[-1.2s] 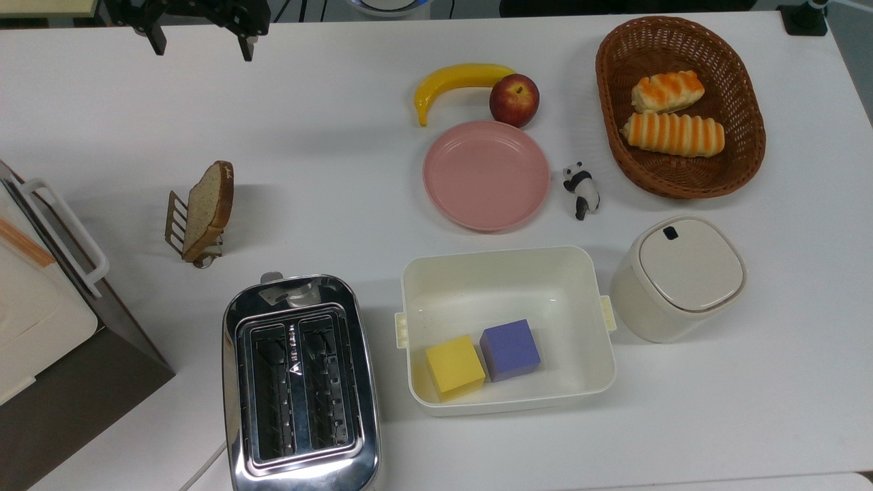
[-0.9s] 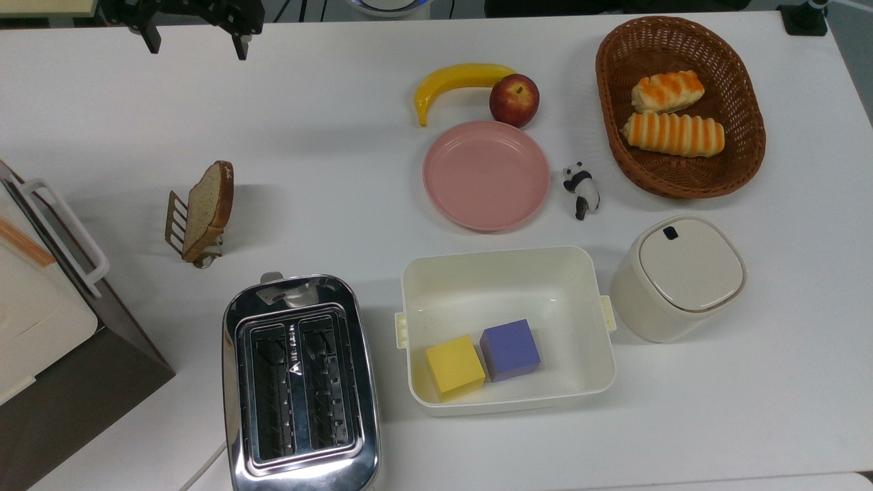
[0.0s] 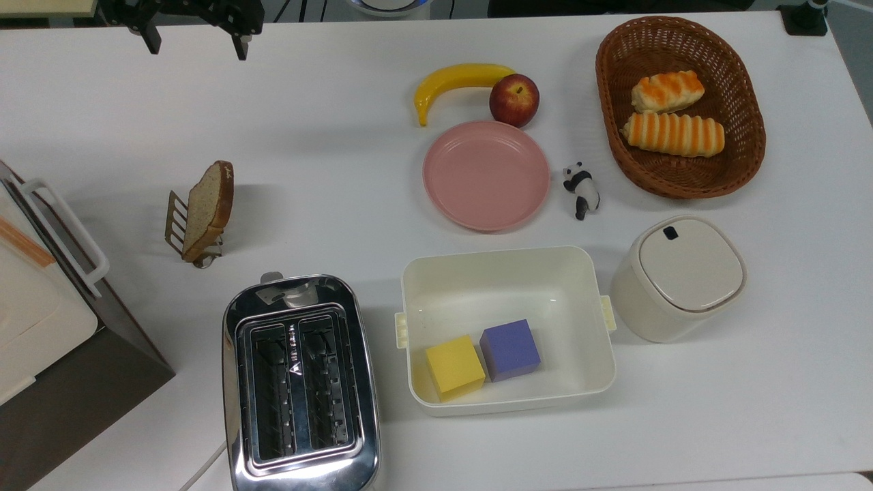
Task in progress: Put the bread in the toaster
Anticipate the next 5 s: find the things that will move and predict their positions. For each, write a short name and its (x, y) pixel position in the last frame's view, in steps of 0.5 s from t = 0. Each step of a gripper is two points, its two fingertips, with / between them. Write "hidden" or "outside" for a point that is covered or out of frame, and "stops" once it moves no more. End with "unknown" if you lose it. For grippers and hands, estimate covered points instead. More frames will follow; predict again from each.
slice of bread: (209, 213) (209, 213) (209, 213) (209, 213) (207, 213) (199, 212) (177, 200) (170, 214) (186, 258) (234, 325) (255, 342)
gripper: (160, 48)/(241, 54) (163, 71)/(239, 78) (167, 137)/(237, 144) (181, 175)/(248, 180) (200, 185)/(247, 188) (217, 186)/(224, 187) (185, 163)/(191, 163) (191, 155)/(197, 156) (193, 196)/(199, 196) (244, 257)/(251, 256) (266, 282)/(273, 282)

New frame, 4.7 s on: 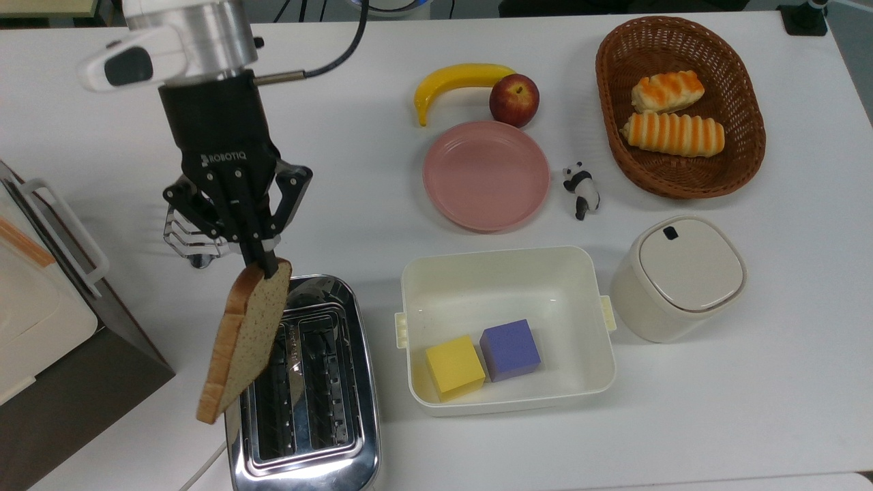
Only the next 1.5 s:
slice of bread: (244, 338) (261, 345) (265, 344) (275, 385)
gripper: (260, 276)/(267, 275) (272, 284)/(279, 284) (274, 283)/(289, 282) (240, 250)/(281, 246)

